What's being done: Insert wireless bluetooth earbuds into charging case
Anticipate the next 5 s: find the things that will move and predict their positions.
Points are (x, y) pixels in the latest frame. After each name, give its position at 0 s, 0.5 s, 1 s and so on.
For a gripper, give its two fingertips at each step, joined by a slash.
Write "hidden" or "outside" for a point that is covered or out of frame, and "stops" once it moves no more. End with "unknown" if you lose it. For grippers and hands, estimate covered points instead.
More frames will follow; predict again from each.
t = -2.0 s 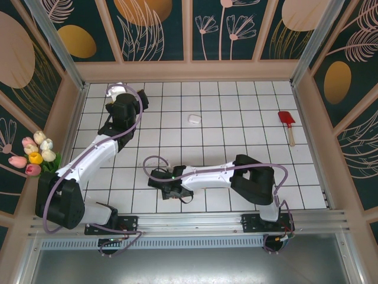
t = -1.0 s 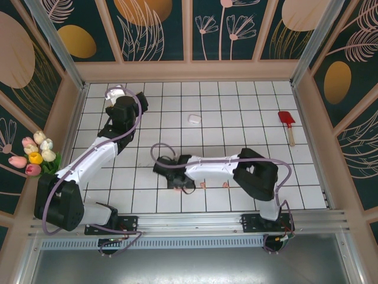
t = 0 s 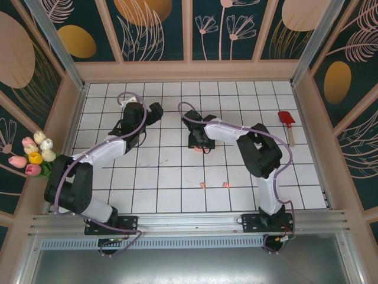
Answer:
pink earbud charging case: (200, 148) (200, 149) (199, 148) (200, 135) (198, 124) (194, 123) (190, 124) (189, 125) (189, 125) (190, 124) (196, 125)
robot's left gripper: (140, 114)/(156, 105) (144, 118)/(159, 108) (147, 123)/(162, 114) (160, 129)/(173, 124) (176, 131)/(185, 129) (183, 127)/(190, 126) (186, 125)/(192, 124) (188, 123)/(192, 122) (188, 123)/(191, 122) (189, 123)/(191, 123) (195, 122)/(197, 122)
robot's right gripper: (195, 145)/(208, 145) (195, 147)/(209, 147) (195, 146)/(207, 146) (193, 133)/(204, 136) (195, 117)/(202, 125) (191, 116)/(197, 125) (187, 118)/(193, 127) (186, 118)/(193, 127) (186, 118)/(193, 128) (186, 118)/(194, 128) (206, 111)/(216, 118)

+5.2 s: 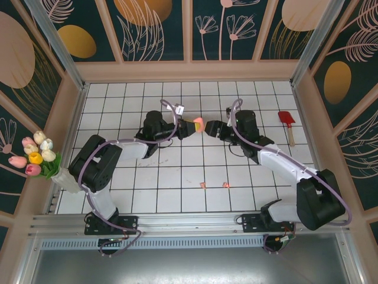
pink earbud charging case: (199, 125) (202, 127) (203, 126) (203, 124) (203, 123) (203, 122) (203, 120) (203, 118) (203, 117) stops
robot's left gripper: (198, 123)/(200, 124) (201, 125)/(203, 126) (201, 124)/(203, 125) (202, 123)/(203, 124) (201, 123)/(203, 124) (201, 120)/(203, 121) (202, 120)/(203, 122) (202, 117)/(203, 118) (202, 115)/(203, 116) (203, 115)/(204, 116) (199, 115)/(205, 119)
robot's right gripper: (206, 126)/(216, 127) (204, 129)/(212, 129) (215, 123)/(222, 125) (212, 123)/(218, 123) (203, 121)/(209, 121) (209, 125)/(215, 126) (214, 122)/(218, 122) (208, 123)/(211, 123) (207, 118)/(209, 118) (208, 117)/(208, 117) (209, 113)/(209, 113)

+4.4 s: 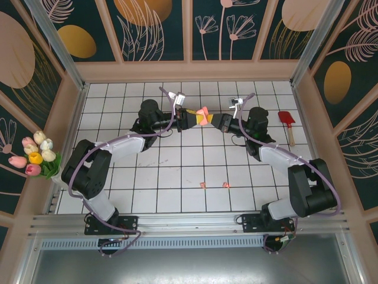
pink earbud charging case: (203, 116) (203, 114) (203, 112) (201, 117) (196, 125) (196, 125) (196, 125) (196, 125) (188, 119) (177, 110) (167, 102)
robot's left gripper: (203, 115)/(203, 116) (201, 114)/(204, 117) (189, 100)/(199, 109) (186, 113)/(194, 122) (188, 121)/(194, 128) (192, 124)/(195, 129) (193, 126)/(195, 129) (194, 128)/(195, 129) (191, 125)/(193, 127) (177, 110)/(180, 112) (166, 103)/(169, 105)
robot's right gripper: (208, 117)/(208, 117) (208, 115)/(208, 115) (213, 107)/(213, 107) (208, 116)/(208, 116) (202, 124)/(202, 124) (202, 125)/(202, 125) (201, 125)/(201, 125) (201, 125)/(201, 124) (210, 118)/(220, 115) (200, 169)/(210, 166) (196, 183)/(206, 179)

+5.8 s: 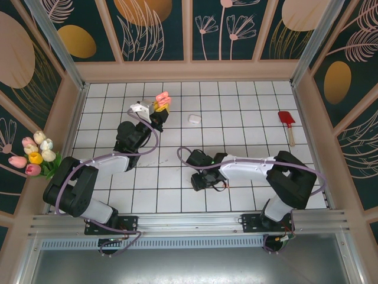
pink earbud charging case: (163, 99) (163, 99) (163, 99) (163, 99) (164, 100) (168, 105) (175, 110) (174, 103) (173, 100) stops
robot's left gripper: (162, 101)/(166, 103) (162, 101)/(166, 103) (162, 101)/(166, 103) (162, 101)/(166, 103) (163, 102)/(167, 104) (166, 106)/(170, 108) (175, 112)/(178, 115) (173, 104)/(177, 107) (172, 101)/(177, 103) stops
robot's right gripper: (196, 185)/(205, 181) (197, 186)/(204, 181) (198, 185)/(204, 182) (199, 186)/(206, 183) (199, 184)/(204, 182) (205, 147)/(209, 147) (202, 104)/(206, 104) (192, 96)/(195, 96) (186, 97)/(189, 96) (178, 99)/(180, 99) (174, 98)/(176, 98)

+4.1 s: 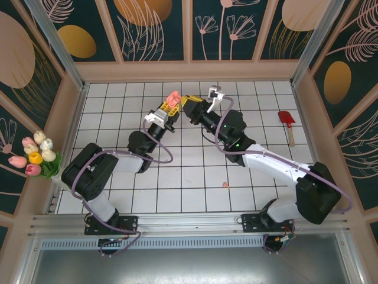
pink earbud charging case: (173, 99) (173, 99) (173, 99) (172, 98) (171, 98) (172, 99) (173, 100) (174, 100) (176, 103) (177, 107) (177, 109)
robot's left gripper: (172, 101)/(177, 103) (173, 101)/(177, 103) (173, 101)/(177, 103) (171, 100)/(176, 103) (171, 100)/(175, 103) (172, 101)/(176, 103) (173, 102)/(177, 104) (173, 102)/(177, 104) (173, 101)/(177, 103) (176, 107)/(180, 110) (176, 110)/(180, 114)
robot's right gripper: (184, 97)/(187, 96) (177, 98)/(179, 97) (174, 99)/(176, 98) (172, 98)/(175, 97) (171, 98)/(173, 98) (170, 100)/(175, 98) (170, 100)/(176, 98) (174, 96)/(181, 95) (186, 97)/(196, 97) (214, 156)/(224, 159) (217, 183)/(229, 185)

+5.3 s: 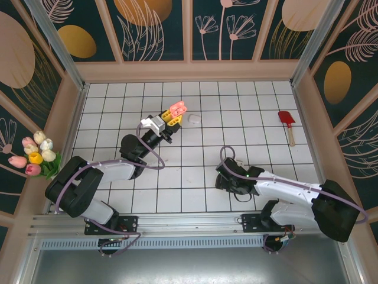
robot's right gripper: (219, 183)/(232, 185) (213, 184)/(224, 186) (211, 180)/(223, 182) (212, 180)/(224, 183) (213, 183)/(223, 186) (216, 183)/(223, 185) (215, 180)/(220, 180) (210, 161)/(215, 160) (205, 110)/(210, 109) (192, 90)/(197, 88) (190, 96)/(195, 94)

